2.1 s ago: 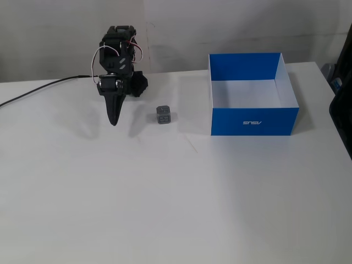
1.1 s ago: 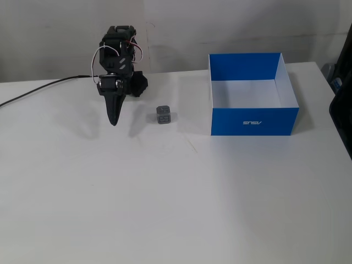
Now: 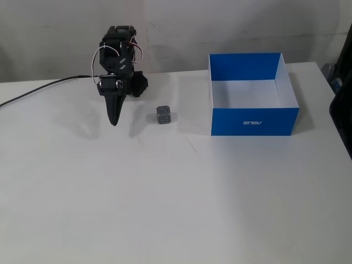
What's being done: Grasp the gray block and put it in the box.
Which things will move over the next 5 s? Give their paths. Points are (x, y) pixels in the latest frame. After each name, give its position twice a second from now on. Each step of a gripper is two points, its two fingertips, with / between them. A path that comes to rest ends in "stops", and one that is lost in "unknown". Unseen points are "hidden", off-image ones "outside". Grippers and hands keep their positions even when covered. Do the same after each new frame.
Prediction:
gray block: (163, 115) (163, 115) (163, 115) (163, 115) (163, 115) (163, 115) (163, 115) (163, 115) (163, 115) (161, 115) (155, 115)
black gripper: (114, 124)/(115, 125) (122, 122)/(123, 123) (117, 117)/(118, 118) (123, 109)/(125, 109) (135, 103)/(137, 103) (145, 95)/(150, 95) (146, 99)/(159, 100) (147, 103)/(168, 105) (148, 107)/(173, 110) (147, 111)/(170, 114) (146, 112)/(163, 115)

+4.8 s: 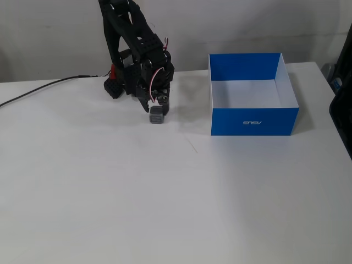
gray block: (157, 115) (152, 114) (153, 112) (172, 101) (205, 78) (229, 68) (240, 90) (240, 95) stops
black gripper: (147, 112)/(165, 115) (144, 112)/(159, 115) (145, 108)/(160, 113) (164, 97)/(180, 101) (195, 76)/(213, 75) (220, 69)/(237, 64) (236, 73)/(259, 66) (232, 80)/(241, 77) (195, 89)/(198, 88) (152, 95)/(155, 96) (130, 104)/(132, 105)

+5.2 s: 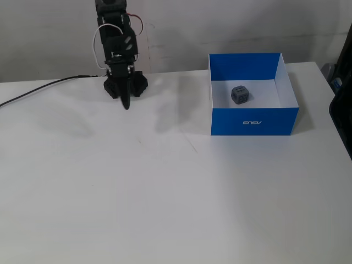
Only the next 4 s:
black gripper: (126, 109)/(128, 109) (124, 118)/(125, 119) (121, 120)/(122, 121) (117, 124)/(118, 125) stops

